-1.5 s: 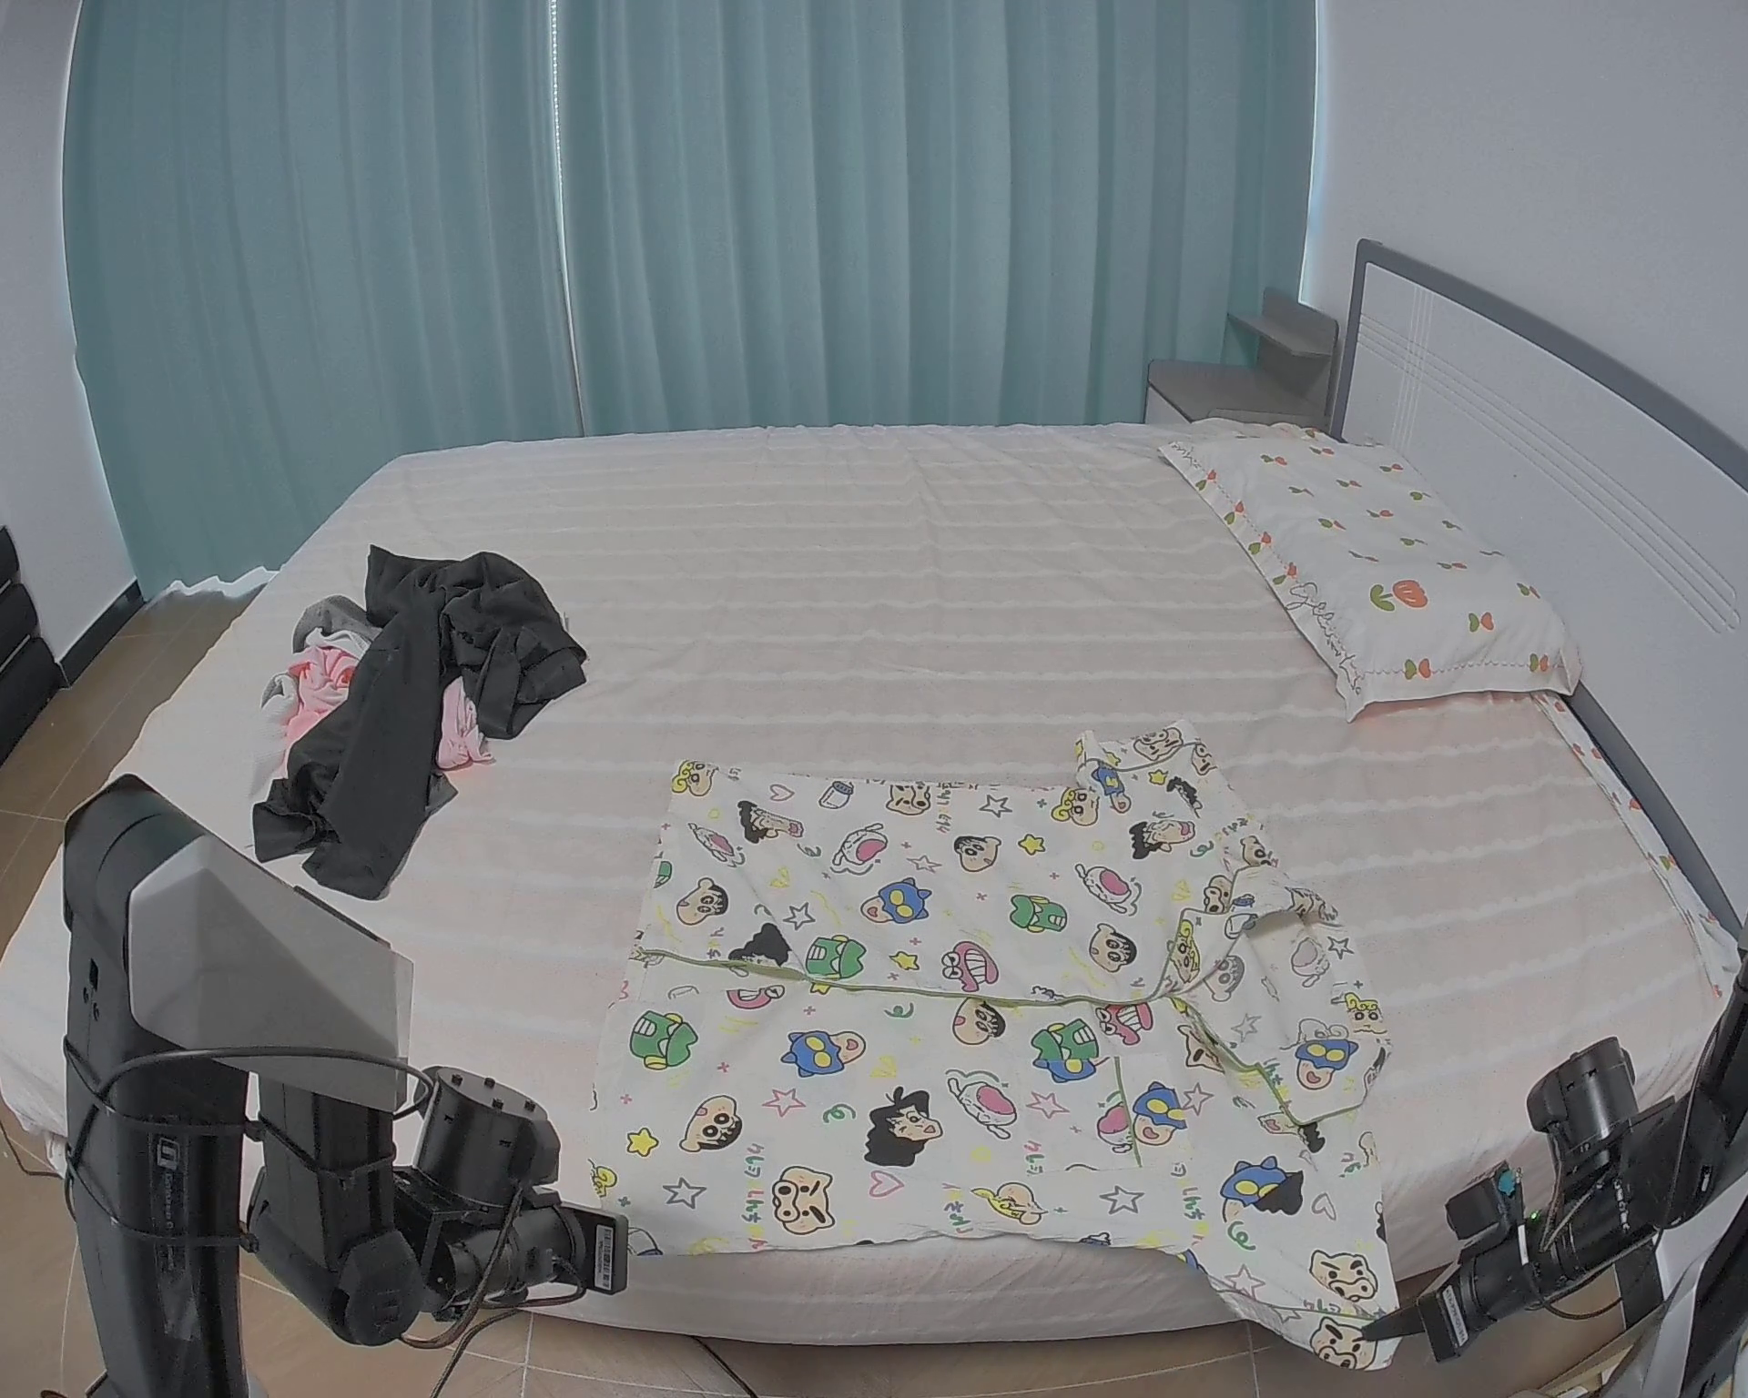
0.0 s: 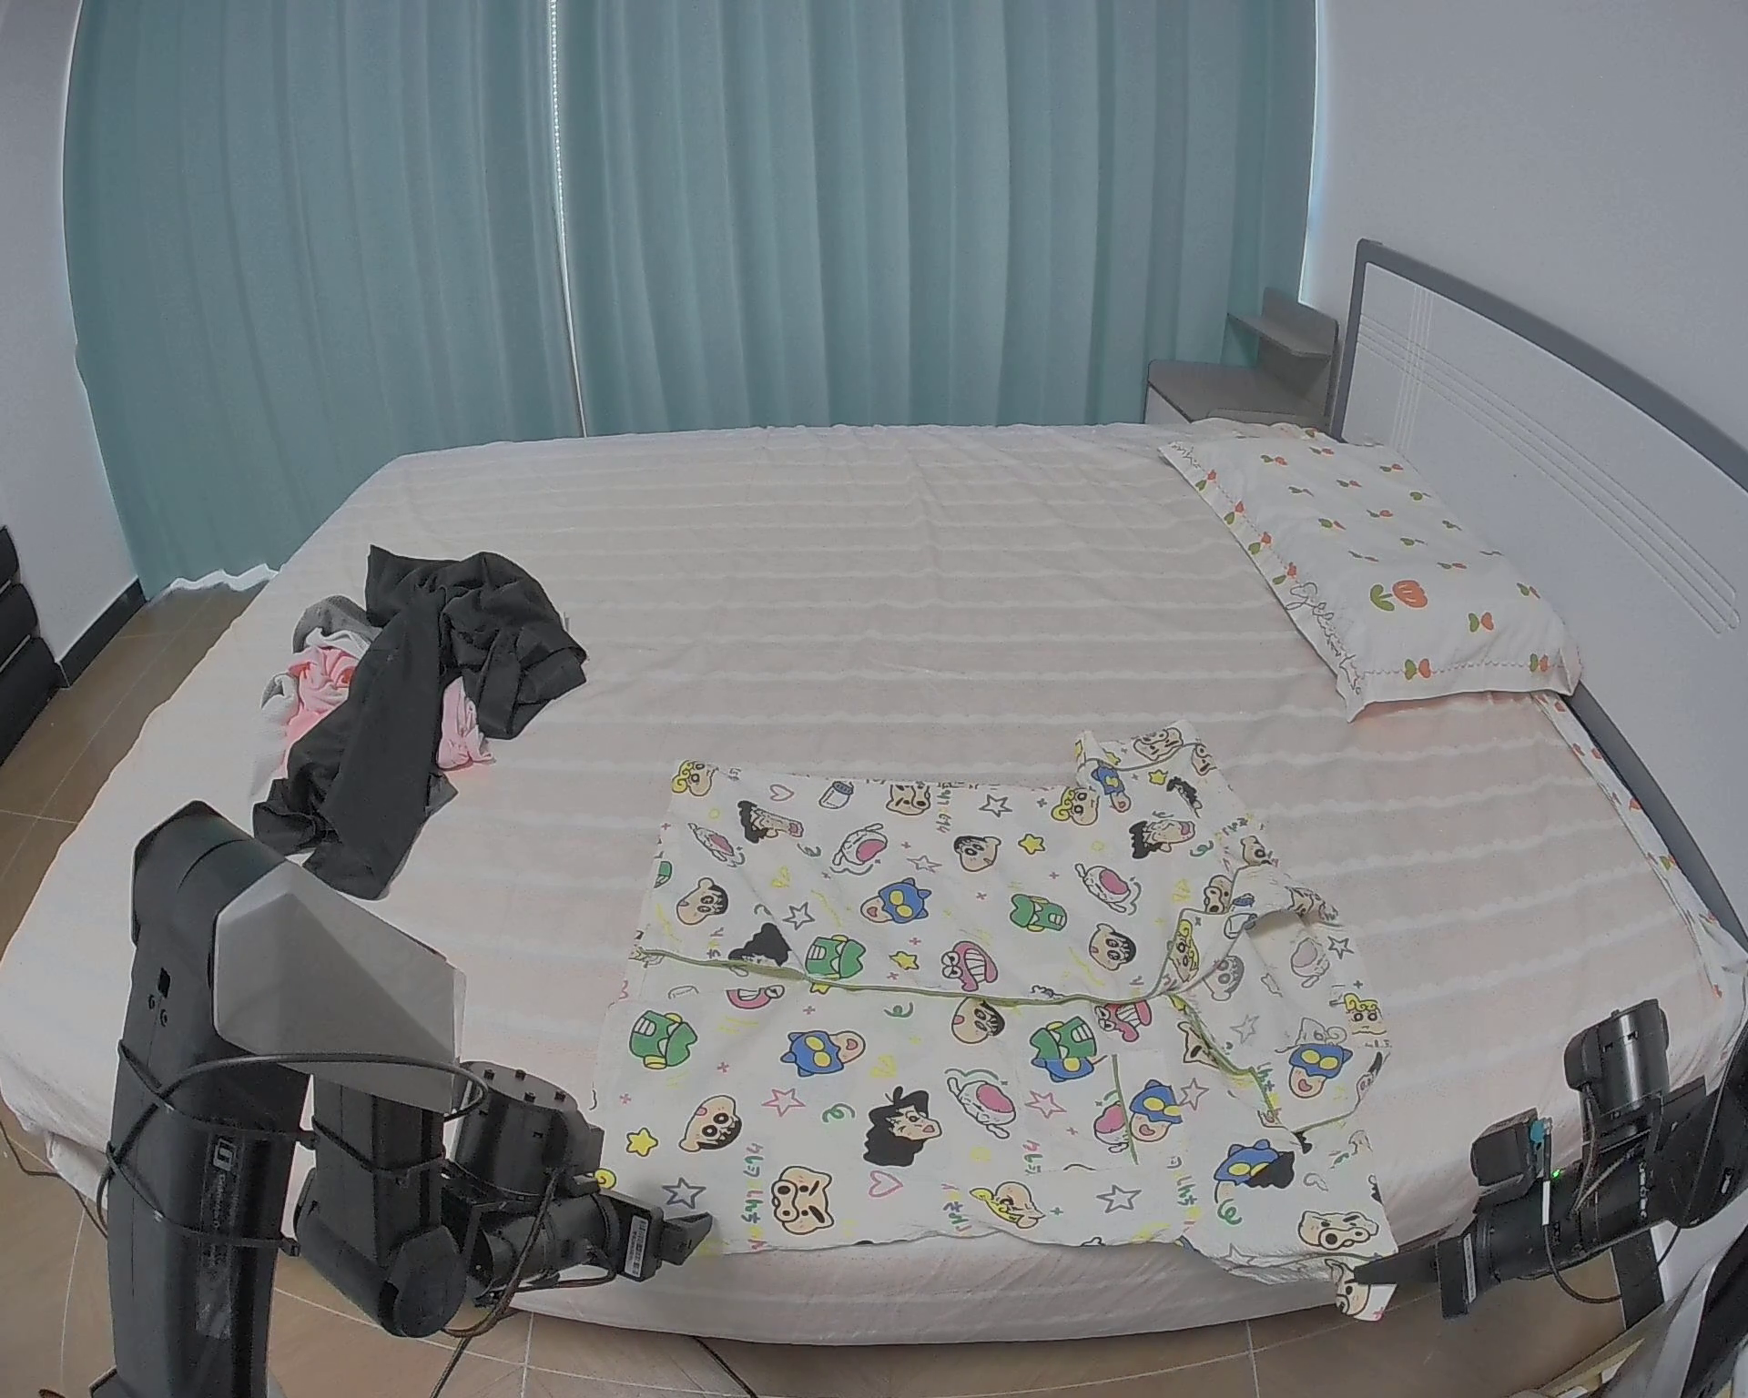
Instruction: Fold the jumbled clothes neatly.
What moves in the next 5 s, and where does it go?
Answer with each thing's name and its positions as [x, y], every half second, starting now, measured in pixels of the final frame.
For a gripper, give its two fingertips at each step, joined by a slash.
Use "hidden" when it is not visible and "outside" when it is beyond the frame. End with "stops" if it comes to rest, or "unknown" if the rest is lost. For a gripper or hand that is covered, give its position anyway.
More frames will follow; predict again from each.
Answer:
white cartoon-print pajama shirt: [1005, 1018] [1006, 1011] [1007, 1004] [1008, 997] [1003, 972] [999, 952] stops
robot's left gripper: [583, 1176]/[702, 1217] [639, 1203]/[656, 1208] [638, 1169]/[645, 1171] [639, 1128]/[647, 1129] [650, 1040]/[657, 1038] [659, 1005]/[666, 1003] [690, 966]/[696, 962] [651, 977]/[735, 908] [636, 980]/[722, 893] [672, 1019]/[780, 953] [689, 1016]/[798, 961]
robot's right gripper: [1358, 1273]/[1361, 1270] [1358, 1273]/[1361, 1270] [1368, 1254]/[1372, 1252] [1381, 1213]/[1384, 1210] [1372, 1078]/[1375, 1077] [1338, 970]/[1341, 970] [1316, 927]/[1319, 928] [1268, 895]/[1334, 921] [1298, 872]/[1361, 919] [1297, 906]/[1351, 957] [1296, 917]/[1350, 968]

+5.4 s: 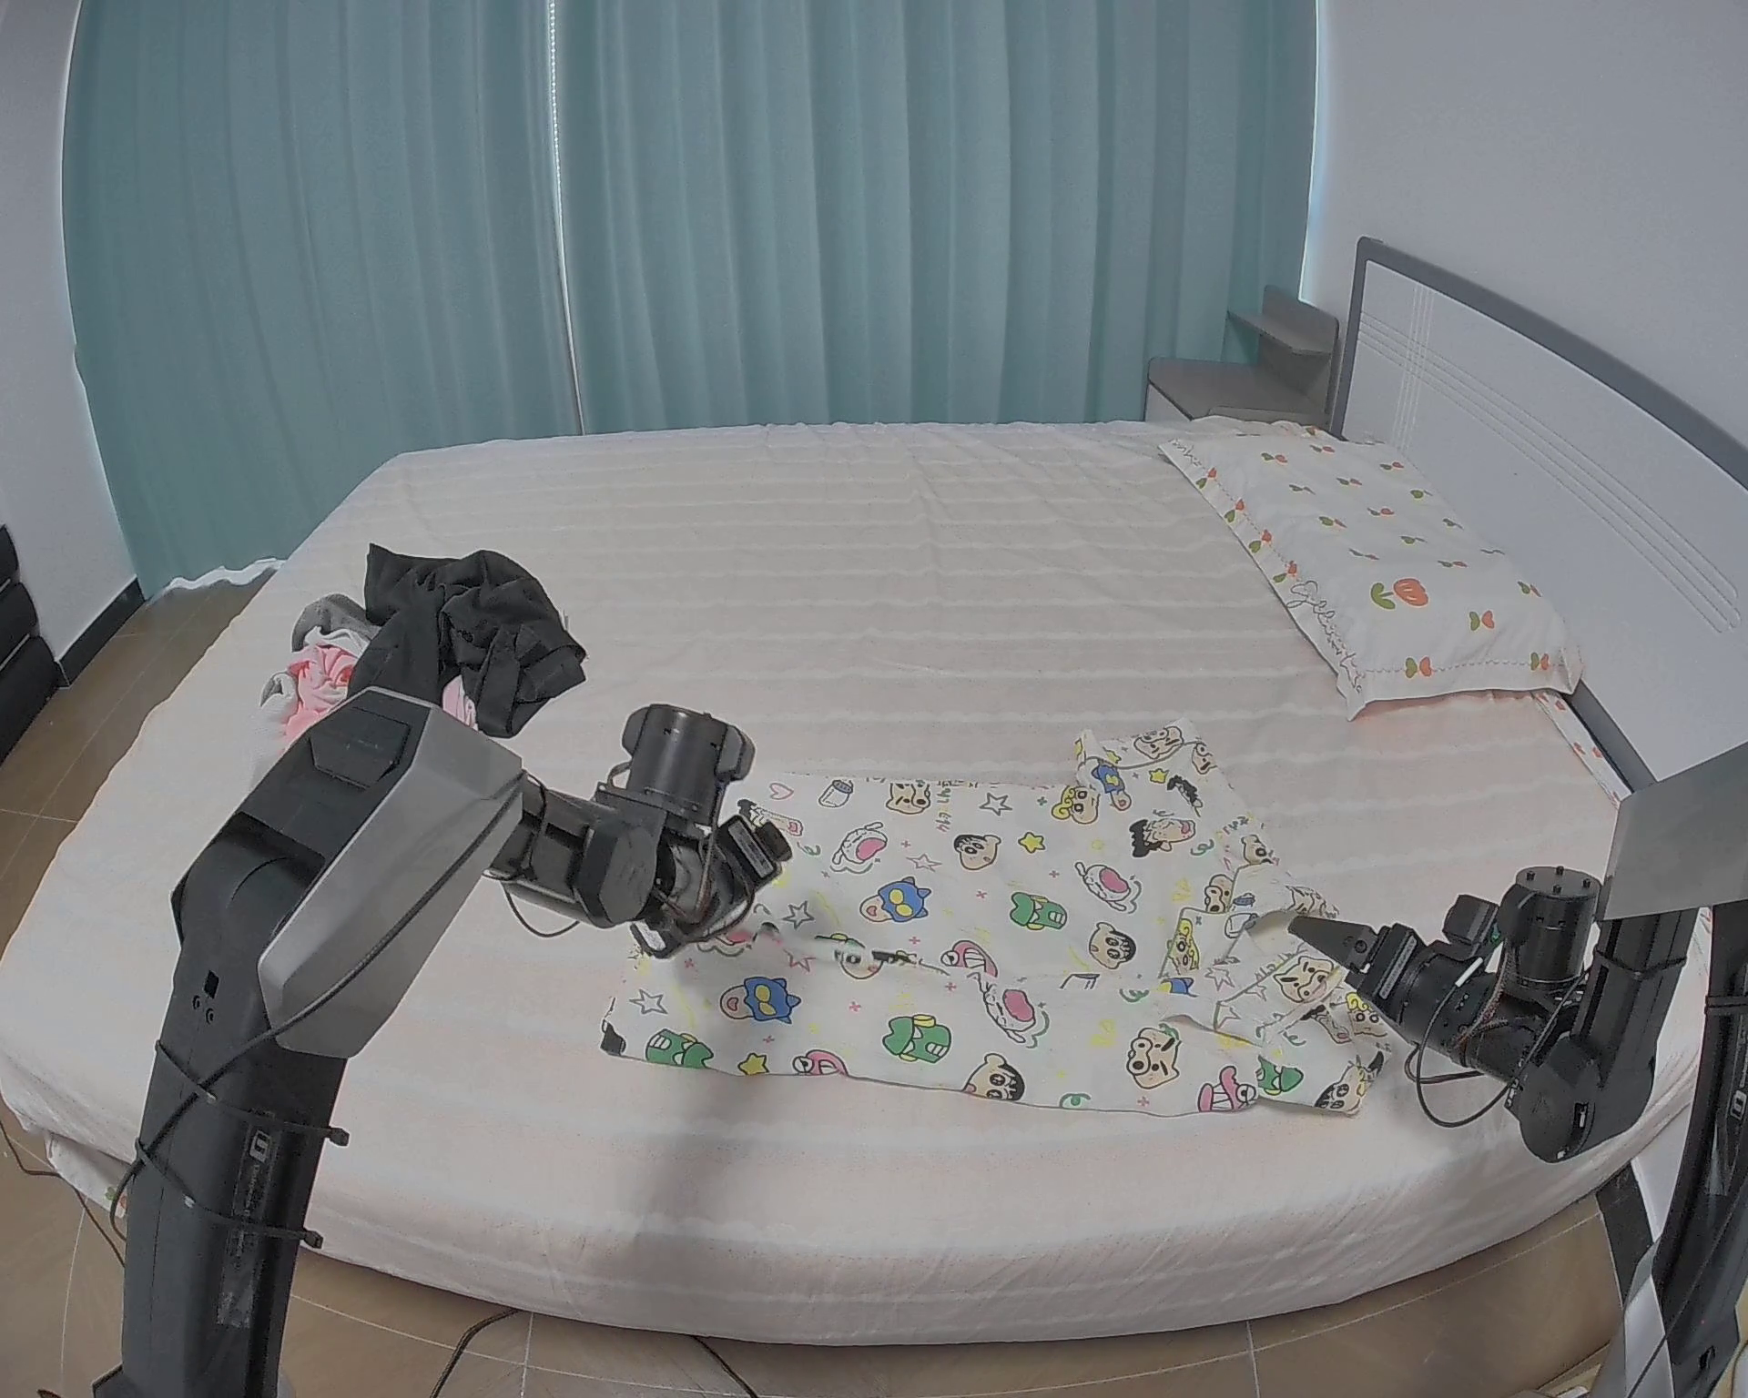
robot's left gripper: [680, 916]/[772, 844] [642, 917]/[728, 845] [618, 966]/[720, 939] [616, 978]/[719, 969] [617, 994]/[714, 986] [652, 1018]/[656, 1017] [617, 1059]/[621, 1059] [596, 1072]/[603, 1072] [541, 1056]/[646, 1037] [512, 1035]/[619, 1009] [488, 1009]/[594, 975]

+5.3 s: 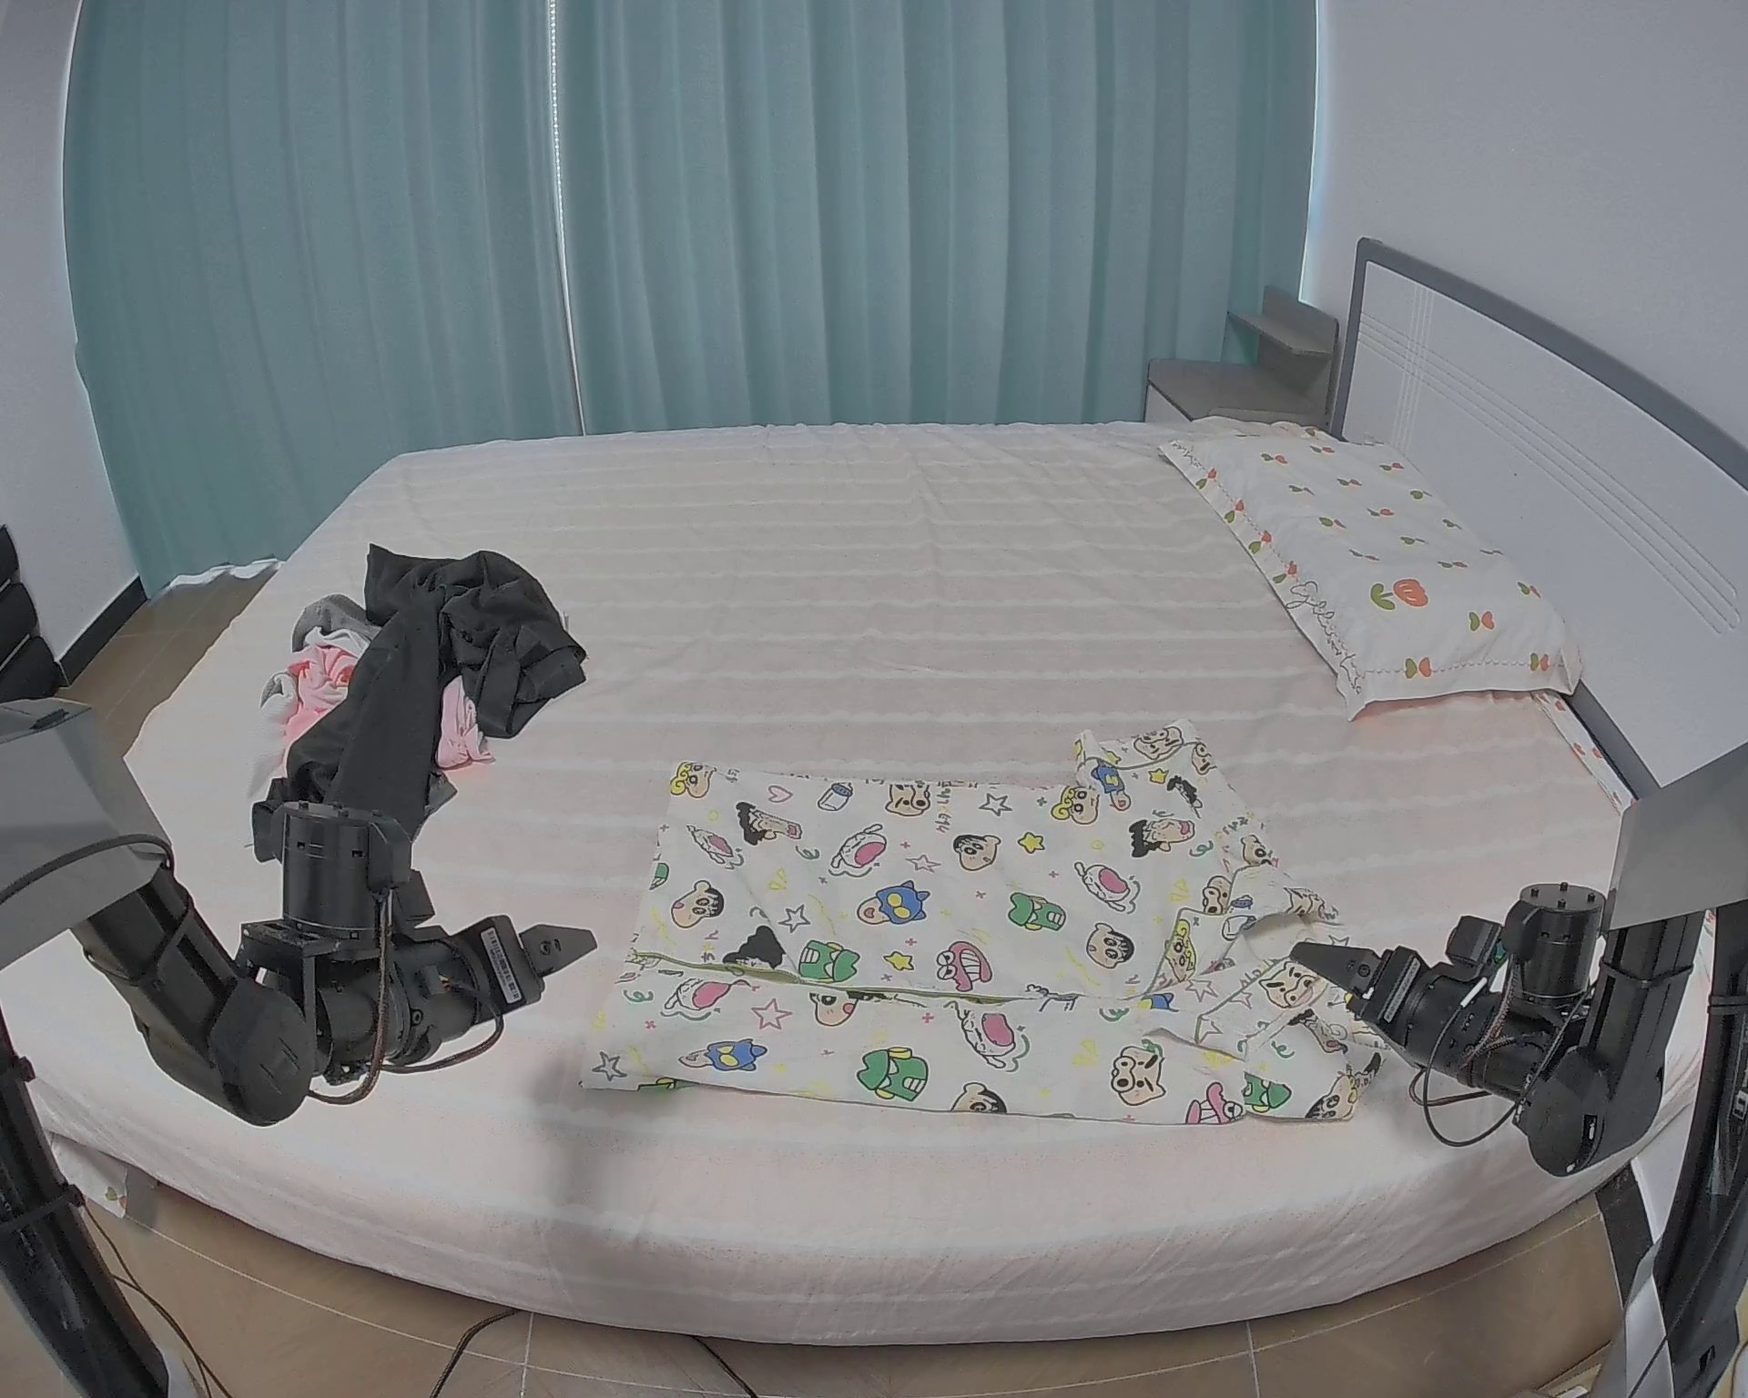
robot's left gripper: [483, 986]/[586, 938] [433, 948]/[536, 880] [436, 960]/[533, 878] [487, 957]/[576, 861] [538, 975]/[631, 879] [529, 986]/[621, 890] stops
robot's right gripper: [1298, 951]/[1352, 1001] [1299, 952]/[1352, 1003] [1291, 945]/[1346, 995] [1239, 961]/[1305, 1009] [1229, 973]/[1299, 1024] [1262, 949]/[1332, 1005] [1267, 950]/[1337, 1007] [1250, 944]/[1326, 995] [1293, 972]/[1298, 975] [1312, 962]/[1315, 965] [1314, 968]/[1318, 970]

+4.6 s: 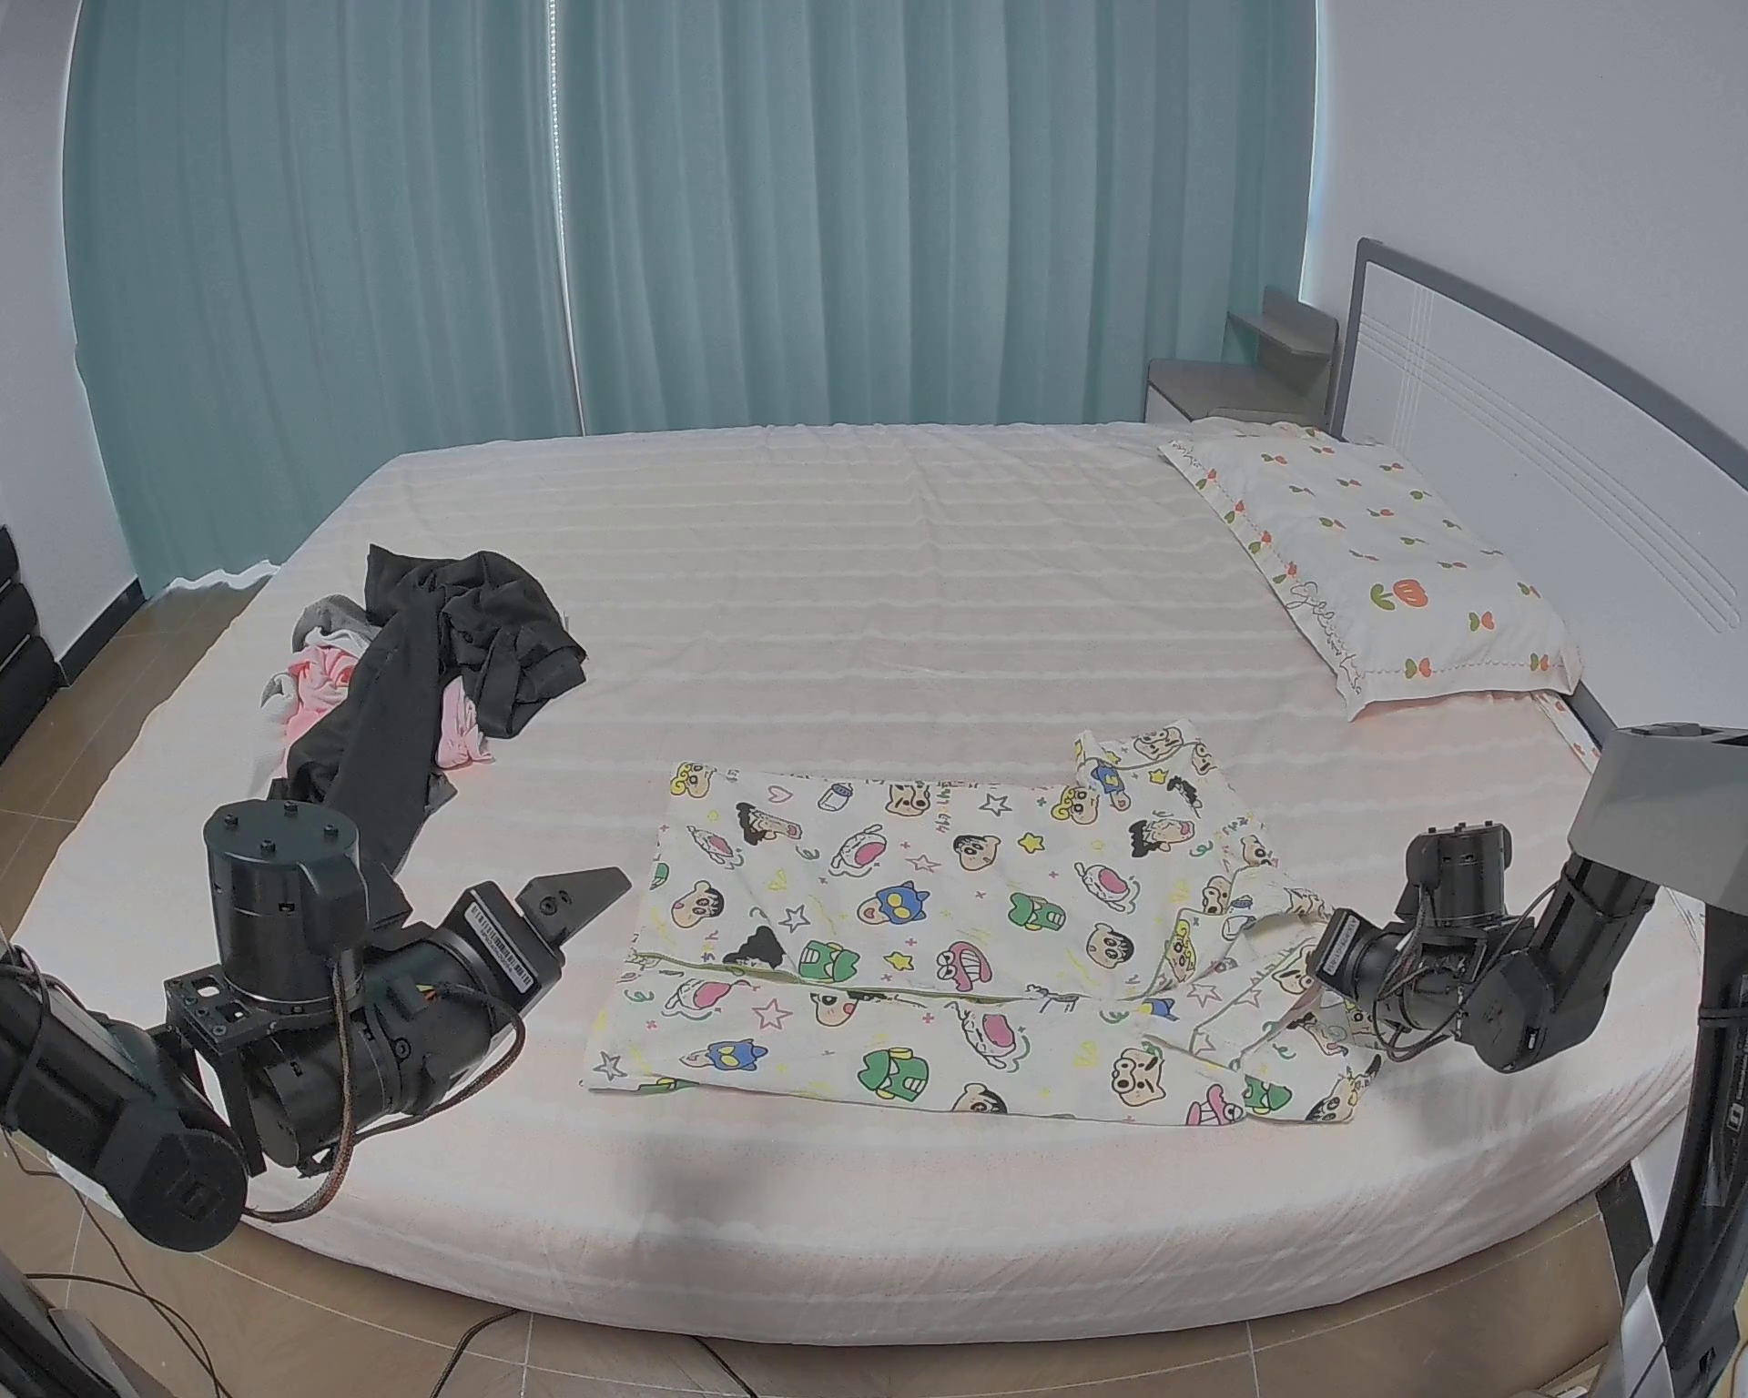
white cartoon-print pajama shirt: [986, 945] [989, 945] [989, 945] [989, 946] [989, 947] [989, 947] [989, 958] [992, 1011] [994, 1060] [995, 1068] [997, 1098]
robot's right gripper: [1314, 957]/[1317, 959] [1317, 973]/[1321, 975] [1300, 952]/[1304, 954] [1291, 1017]/[1296, 1019] [1253, 1051]/[1345, 1084] [1271, 1029]/[1374, 1071] [1275, 1015]/[1363, 1069] [1301, 1021]/[1366, 1086] [1305, 1025]/[1367, 1079] [1301, 1042]/[1364, 1095] [1298, 1043]/[1361, 1097]

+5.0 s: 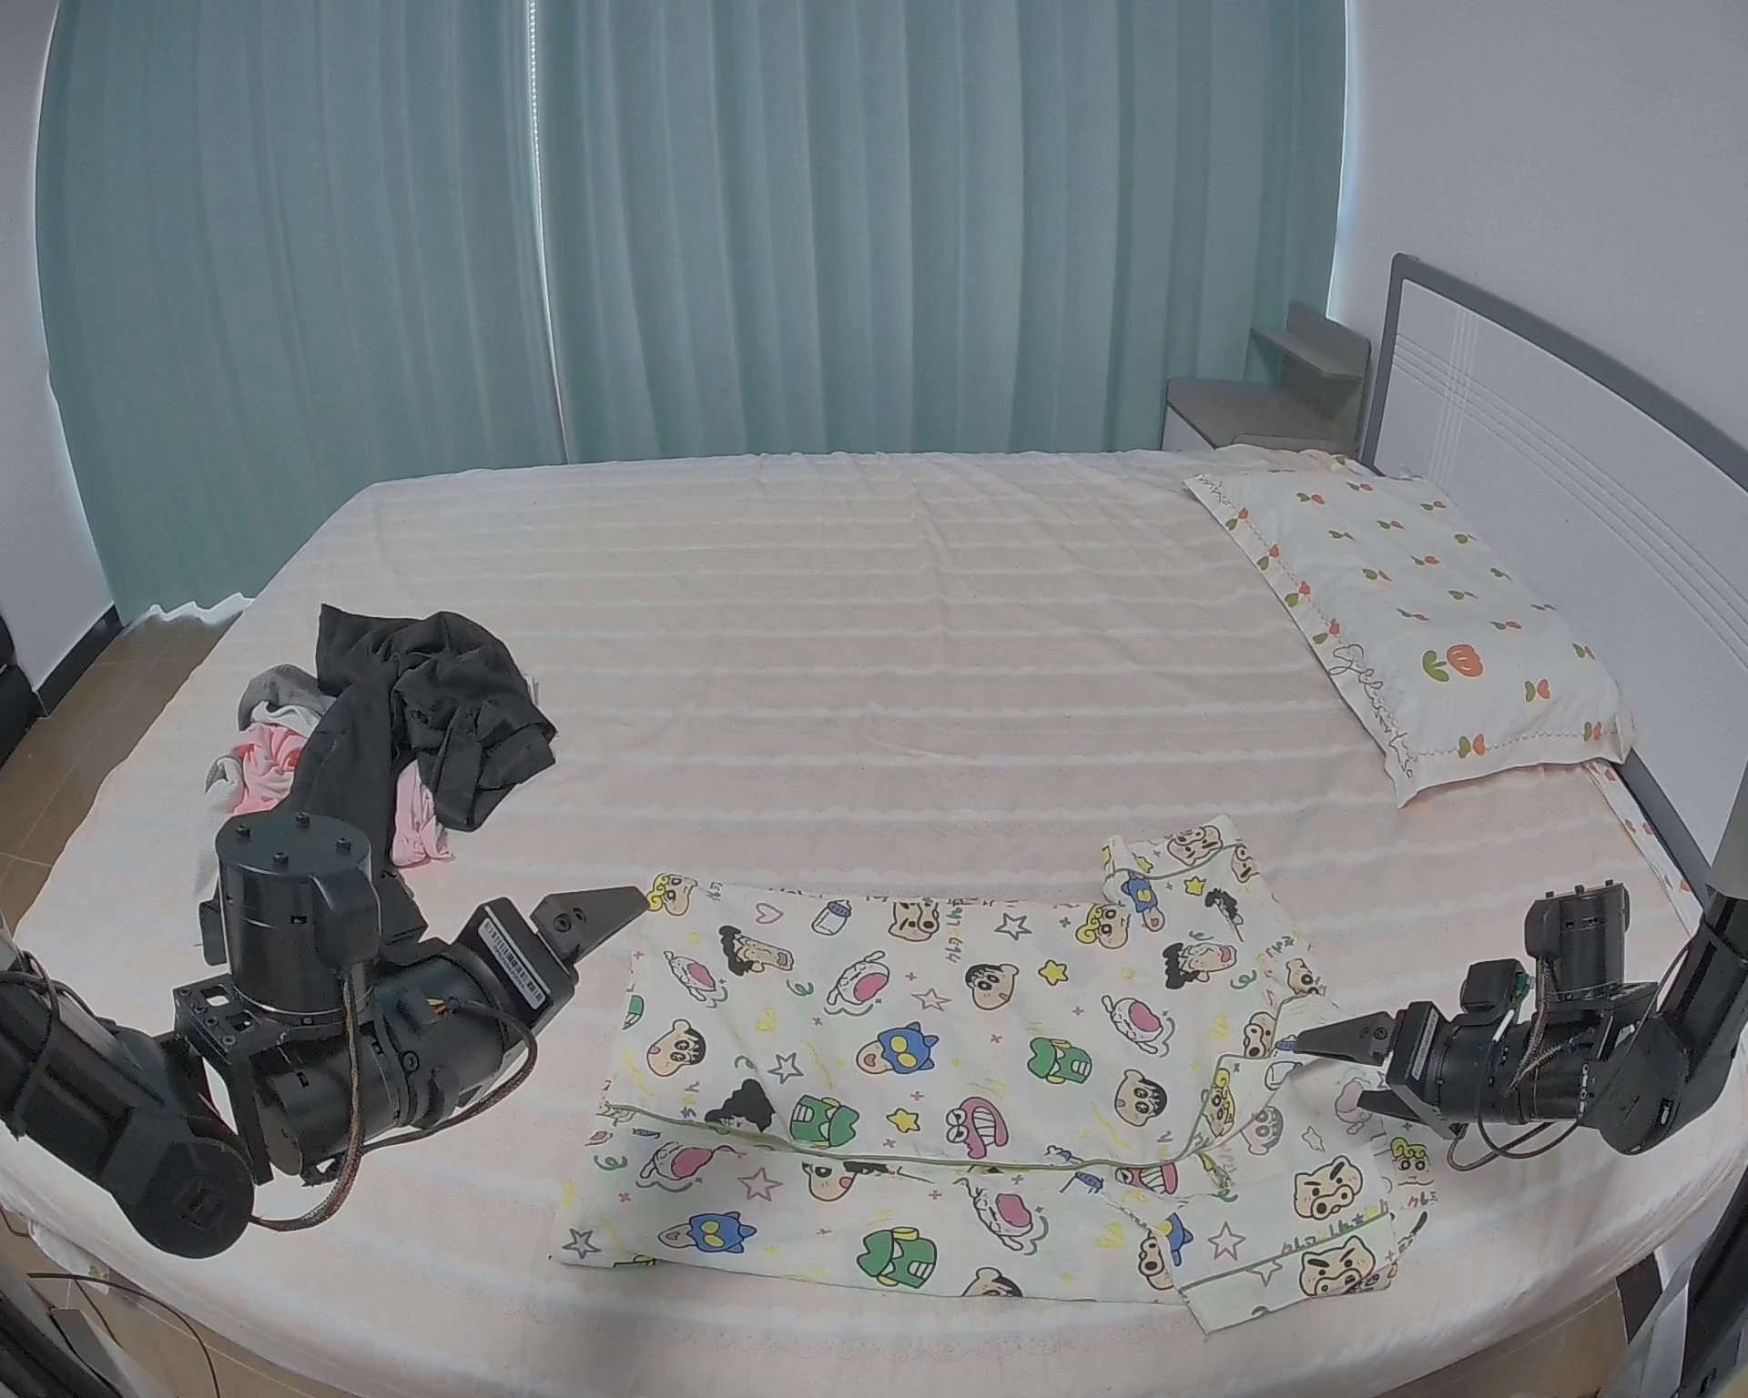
white cartoon-print pajama shirt: [997, 1098] [997, 1100] [970, 1111] [970, 1114] [970, 1114] [970, 1114] [970, 1114] [967, 1066] [964, 983] stops
robot's left gripper: [550, 1006]/[640, 908] [559, 1007]/[651, 909] [562, 1011]/[654, 914] [564, 1015]/[657, 919] [517, 926]/[627, 846] [486, 974]/[589, 944] [496, 1150]/[600, 1118] [526, 1217]/[631, 1178] [524, 1196]/[630, 1139] [557, 1148]/[666, 1100] [578, 1118]/[684, 1068]
robot's right gripper: [1298, 1043]/[1361, 1097] [1299, 1042]/[1361, 1097] [1294, 1043]/[1357, 1097] [1296, 1043]/[1360, 1097] [1295, 1046]/[1358, 1100] [1293, 1049]/[1357, 1102] [1296, 1038]/[1360, 1090] [1321, 1053]/[1395, 1099] [1329, 1114]/[1405, 1153] stops

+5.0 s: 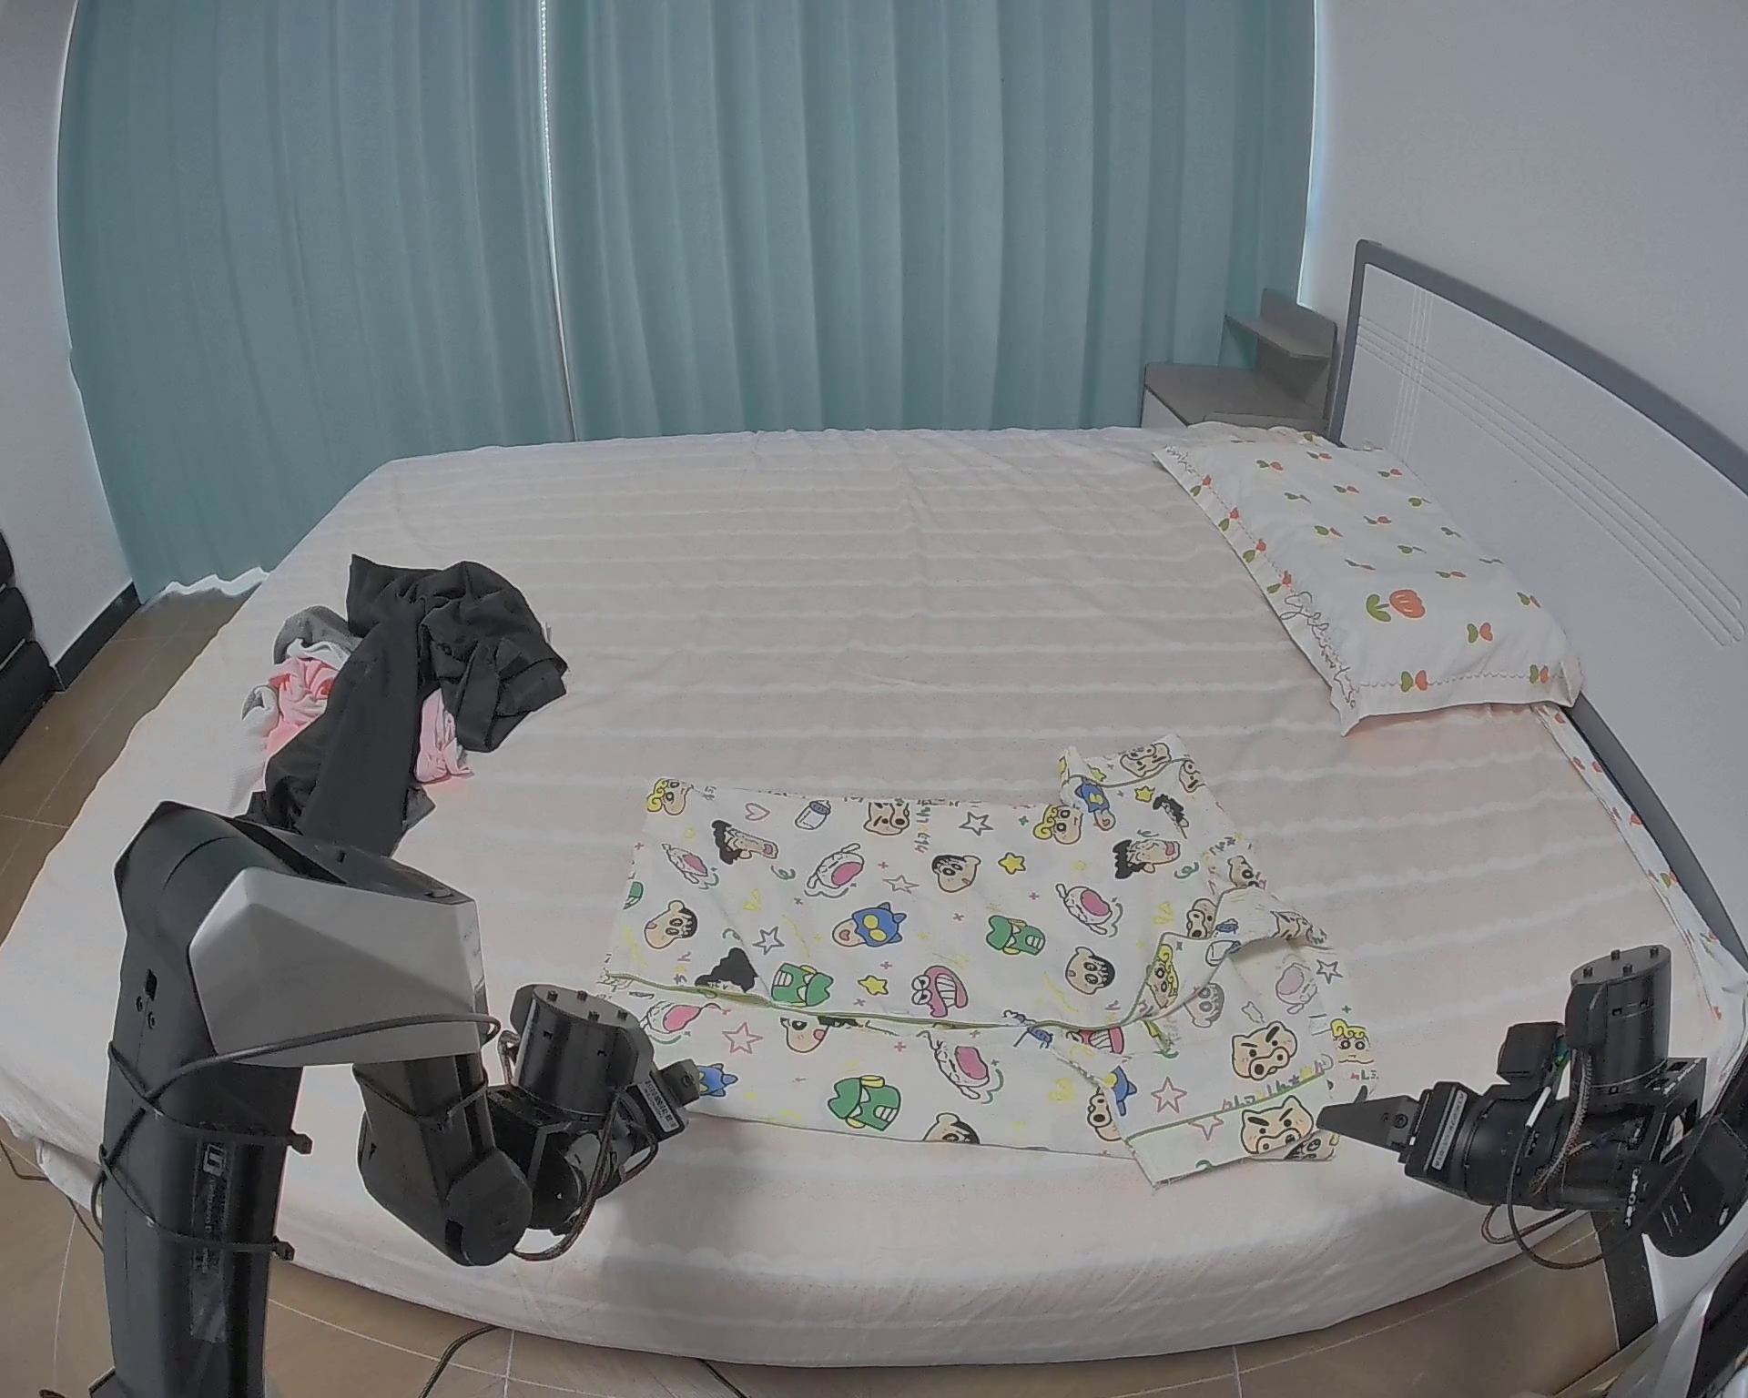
white cartoon-print pajama shirt: [964, 969] [962, 969] [960, 969] [959, 969] [959, 969] [956, 969] [956, 969] [956, 970] [954, 974] [953, 977] [951, 1005]
robot's left gripper: [578, 1118]/[684, 1068] [595, 1080]/[599, 1078] [574, 1064]/[578, 1062] [572, 1062]/[576, 1060] [569, 1063]/[573, 1061] [568, 1069]/[572, 1067] [568, 1072]/[572, 1071] [569, 1073]/[573, 1071] [572, 1078]/[576, 1076] [558, 1103]/[562, 1102] [554, 1156]/[558, 1155]
robot's right gripper: [1321, 1119]/[1401, 1154] [1284, 1161]/[1373, 1190] [1237, 1149]/[1335, 1181] [1214, 1150]/[1316, 1178] [1222, 1124]/[1321, 1158] [1227, 1099]/[1321, 1142] [1223, 1087]/[1316, 1132] [1225, 1079]/[1317, 1124] [1270, 1100]/[1276, 1103] [1299, 1090]/[1305, 1094] [1312, 1109]/[1318, 1113]

